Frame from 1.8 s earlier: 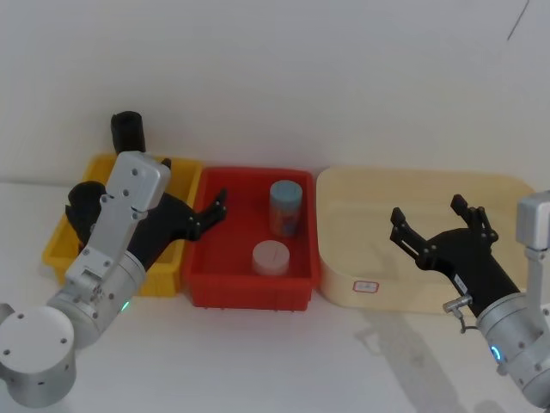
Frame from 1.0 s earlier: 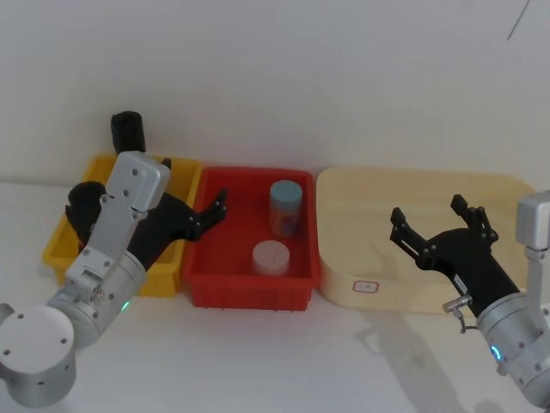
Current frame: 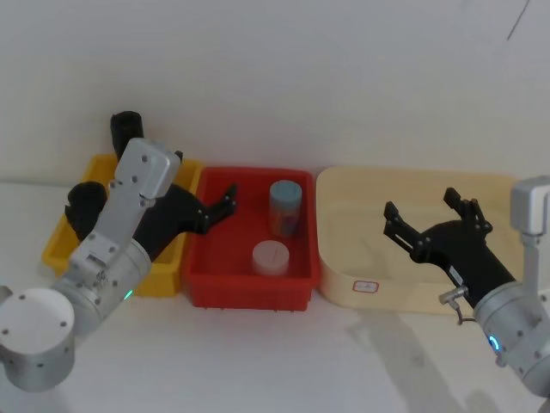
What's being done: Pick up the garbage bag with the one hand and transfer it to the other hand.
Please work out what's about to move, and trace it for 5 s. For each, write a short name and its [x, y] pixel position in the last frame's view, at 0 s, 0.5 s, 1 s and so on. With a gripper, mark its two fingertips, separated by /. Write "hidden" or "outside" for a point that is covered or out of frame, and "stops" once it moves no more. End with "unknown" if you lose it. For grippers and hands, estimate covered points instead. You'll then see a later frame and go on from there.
black garbage bag roll: [95, 227] [95, 227] [95, 227] [95, 227] [95, 227] [95, 227] [95, 227] [96, 226] [100, 225] [105, 225] [107, 225]
robot's left gripper: [186, 152]/[239, 185] [171, 146]/[220, 185] [80, 173]/[129, 212] [17, 199]/[68, 234] [3, 200]/[54, 226] [36, 197]/[82, 219] [68, 190]/[112, 210] [91, 194]/[133, 212] [107, 207]/[147, 225] [111, 210]/[150, 229] [112, 212]/[152, 230]
robot's right gripper: [388, 203]/[446, 189] [355, 183]/[416, 164] [323, 191]/[386, 170] [303, 194]/[364, 172] [291, 192]/[350, 169] [285, 194]/[342, 170] [282, 196]/[337, 172] [280, 202]/[333, 178] [273, 212]/[323, 190] [255, 225]/[302, 204] [242, 237]/[288, 216]

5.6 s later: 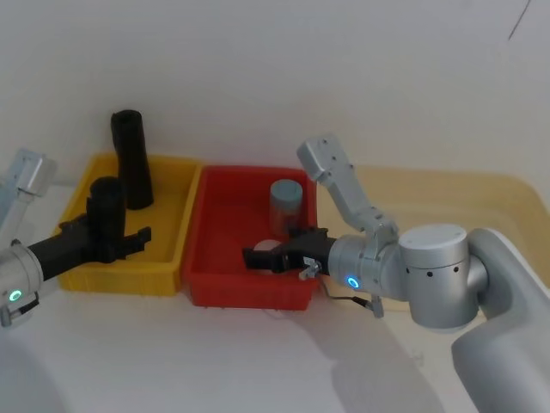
black garbage bag roll: [107, 225] [107, 225] [107, 225] [112, 227] [114, 227] [115, 225] [117, 204] [118, 142] [127, 118] [134, 103] [135, 100]
toothpick jar with pink lid: [271, 268] [271, 268] [272, 267] [272, 267] [272, 267] [272, 267] [276, 244] [304, 199] [373, 156] [431, 123] [459, 111]
robot's left gripper: [113, 212]/[152, 231] [113, 212]/[152, 231] [113, 212]/[152, 231] [117, 213]/[149, 228] [123, 216]/[143, 226] [125, 215]/[143, 223] [128, 183]/[146, 192] [128, 115]/[147, 125] [144, 83]/[162, 93] [149, 74]/[167, 84] [151, 71]/[168, 81]
robot's right gripper: [243, 251]/[287, 229] [245, 259]/[288, 238] [249, 259]/[283, 242] [252, 258]/[280, 244] [252, 258]/[280, 245] [252, 258]/[281, 245] [257, 234]/[287, 220] [284, 186]/[319, 171] [347, 140]/[388, 127] [416, 104]/[464, 94] [445, 91]/[497, 81]

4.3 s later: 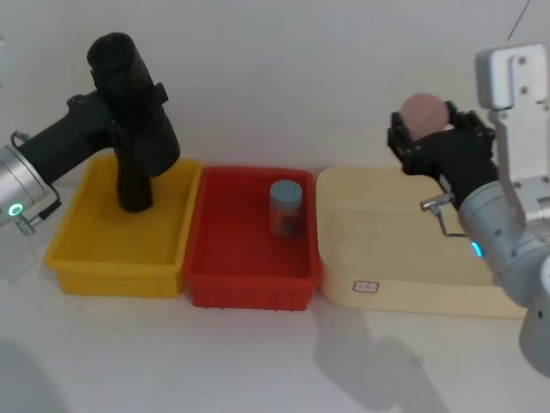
black garbage bag roll: [133, 104] [135, 101] [136, 98] [136, 97] [136, 97] [136, 97] [136, 97] [136, 97] [136, 97] [140, 96] [174, 89]
toothpick jar with pink lid: [421, 127] [449, 115] [478, 103] [481, 101] [482, 101] [483, 101] [483, 101] [483, 100] [482, 100] [473, 107] [466, 116]
robot's left gripper: [148, 76]/[166, 86] [150, 71]/[168, 81] [151, 70]/[169, 80] [151, 70]/[169, 79] [151, 70]/[169, 79] [151, 70]/[169, 79] [151, 70]/[169, 79] [151, 70]/[169, 79] [151, 70]/[169, 79] [152, 69]/[170, 79] [189, 61]/[204, 71]
robot's right gripper: [395, 114]/[441, 103] [439, 94]/[490, 84] [452, 89]/[504, 79] [456, 87]/[509, 77] [458, 87]/[511, 77] [458, 86]/[511, 77] [458, 87]/[511, 77] [457, 87]/[511, 77] [457, 87]/[511, 77] [449, 91]/[498, 81] [442, 100]/[487, 92]

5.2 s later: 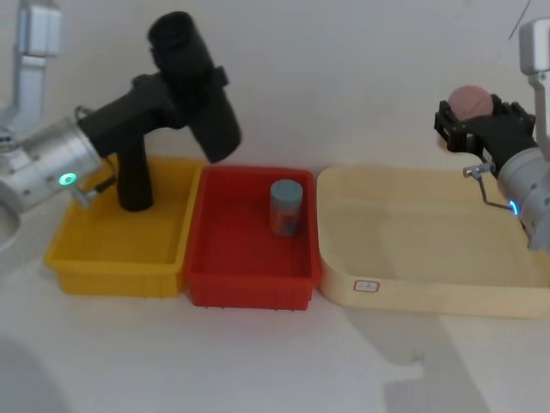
black garbage bag roll: [194, 86] [278, 91] [324, 99] [334, 102] [339, 103] [351, 105] [363, 106] stops
toothpick jar with pink lid: [465, 119] [465, 148] [455, 193] [440, 252] [449, 238] stops
robot's left gripper: [217, 60]/[231, 70] [303, 67]/[316, 75] [344, 76]/[357, 84] [354, 80]/[366, 87] [357, 80]/[370, 88] [374, 82]/[387, 90] [382, 83]/[395, 92] stops
robot's right gripper: [444, 103]/[488, 96] [445, 132]/[487, 126] [440, 163]/[480, 158] [434, 171]/[490, 164] [433, 171]/[494, 162] [415, 154]/[478, 143] [380, 167]/[440, 148] [360, 164]/[417, 140] [344, 154]/[399, 129] [333, 151]/[387, 126] [328, 148]/[381, 124]

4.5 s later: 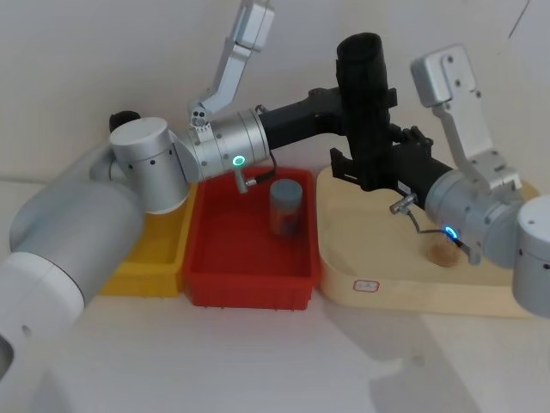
black garbage bag roll: [366, 107] [366, 107] [366, 107] [366, 106] [365, 105] [375, 101] [402, 90] [414, 95] [418, 113] [404, 152] [385, 197]
robot's left gripper: [385, 84]/[398, 93] [385, 84]/[398, 93] [385, 84]/[398, 93] [385, 84]/[398, 93] [385, 84]/[398, 93] [381, 81]/[405, 96] [376, 78]/[408, 99] stops
robot's right gripper: [333, 151]/[387, 126] [328, 148]/[381, 124] [327, 146]/[379, 123] [334, 141]/[371, 125] [337, 139]/[368, 126] [337, 139]/[368, 126] [362, 125]/[393, 114] [398, 121]/[429, 113] [395, 129]/[427, 123] [389, 131]/[444, 120] [389, 131]/[447, 120]

